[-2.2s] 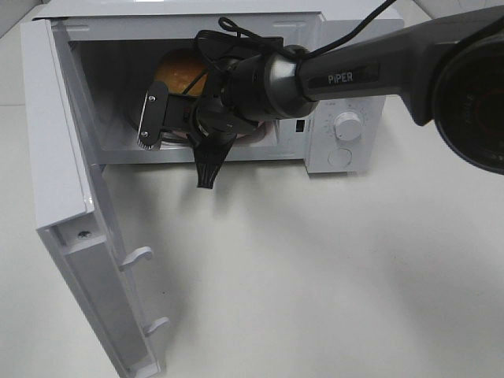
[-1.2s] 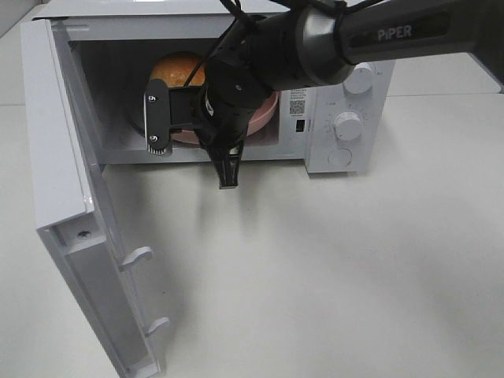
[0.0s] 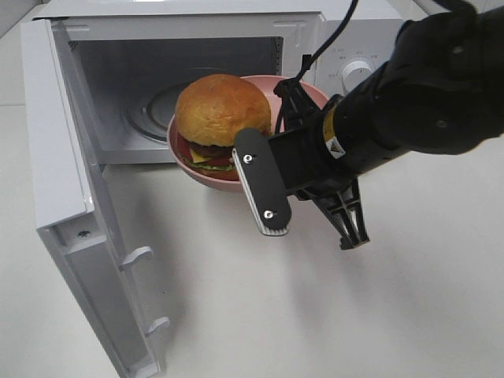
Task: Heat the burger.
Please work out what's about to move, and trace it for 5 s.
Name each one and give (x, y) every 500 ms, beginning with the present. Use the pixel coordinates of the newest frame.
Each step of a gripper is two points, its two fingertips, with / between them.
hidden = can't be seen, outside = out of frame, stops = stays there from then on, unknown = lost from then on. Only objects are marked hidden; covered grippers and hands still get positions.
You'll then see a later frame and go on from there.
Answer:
burger: (223, 128) (305, 142) (408, 154) (449, 171) (458, 179) (456, 189) stops
pink plate: (249, 133) (337, 156) (437, 178) (469, 202) (479, 213) (478, 223) stops
right gripper: (286, 150)/(289, 165) (383, 178)/(387, 194) (498, 201)/(501, 217) (484, 232)/(482, 246) (466, 236)/(461, 250) (457, 243)/(448, 264) (448, 223)/(431, 252) (436, 193)/(408, 220) outside outside outside

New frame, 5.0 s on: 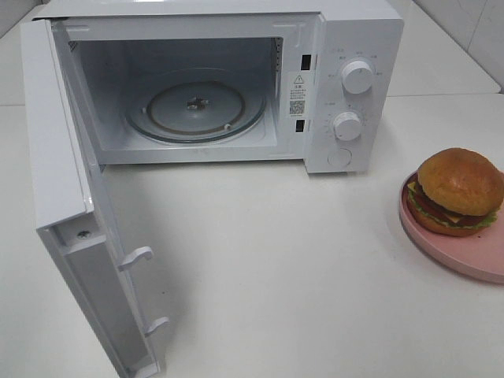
white microwave door: (85, 189) (85, 189) (85, 189) (85, 189) (85, 189) (111, 178) (143, 164) (182, 124) (183, 106) (183, 101) (183, 100)
left gripper: outside outside outside outside outside outside (91, 132)/(89, 145) (134, 110)/(131, 122) (184, 93)/(181, 105) (223, 90)/(222, 101) (258, 90)/(261, 99)

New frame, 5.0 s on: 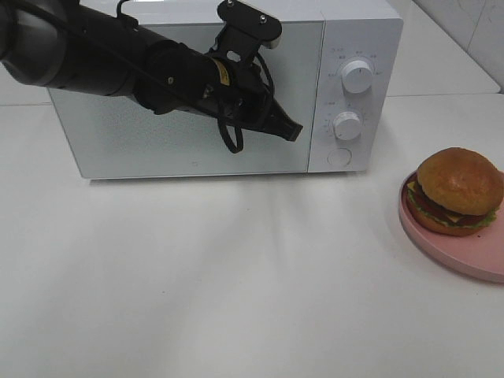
left gripper: (258, 90)/(261, 99) (190, 115)/(200, 117) (142, 153)/(153, 146) outside outside outside outside outside outside outside outside

